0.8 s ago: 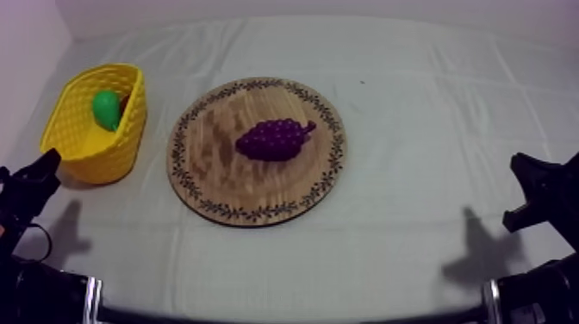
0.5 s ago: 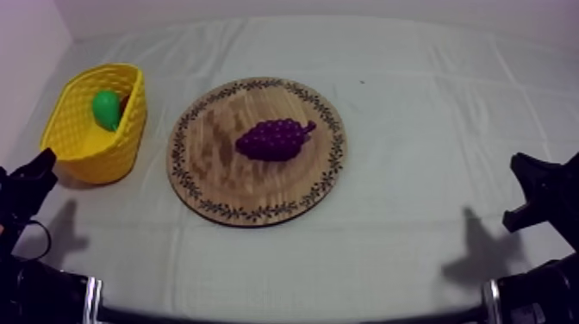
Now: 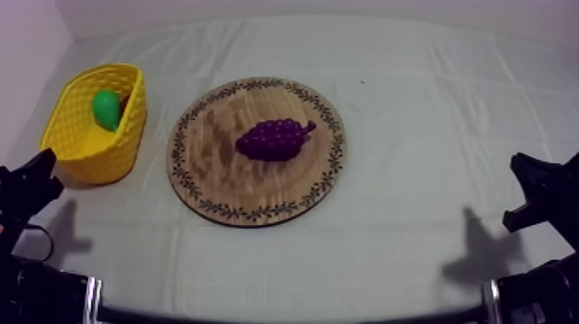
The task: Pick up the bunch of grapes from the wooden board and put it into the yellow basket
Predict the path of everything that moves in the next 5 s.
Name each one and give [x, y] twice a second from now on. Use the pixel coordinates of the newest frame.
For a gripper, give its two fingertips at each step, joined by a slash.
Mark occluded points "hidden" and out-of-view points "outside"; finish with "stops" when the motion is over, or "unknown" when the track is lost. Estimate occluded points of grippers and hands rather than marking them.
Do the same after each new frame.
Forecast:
purple bunch of grapes: [273, 140] [273, 140] [273, 140] [273, 140] [273, 140] [273, 140] [273, 140] [273, 140] [274, 137] [266, 126] [240, 109]
robot's left gripper: [54, 157]/[56, 157] [35, 136]/[36, 136] [24, 78]/[24, 78] outside outside [261, 64]/[261, 64] [278, 81]/[281, 89] [247, 68]/[269, 121] [254, 95]/[272, 144] [261, 113]/[277, 155] [263, 114]/[278, 144]

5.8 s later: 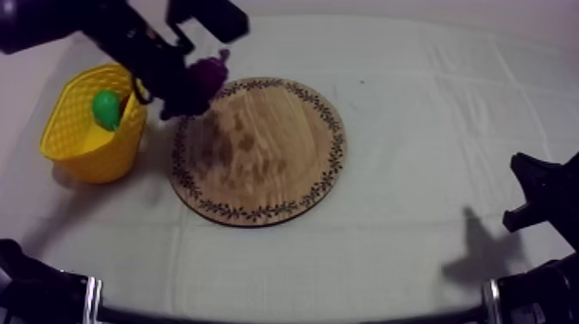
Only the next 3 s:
purple bunch of grapes: [200, 83] [138, 79] [76, 74] [100, 129] [100, 140] stops
robot's left gripper: [187, 88]/[209, 114] [95, 34]/[126, 43] [65, 83]/[96, 87] [54, 89]/[101, 96] [34, 62]/[51, 63] [14, 99]/[15, 99] [24, 146]/[24, 146]

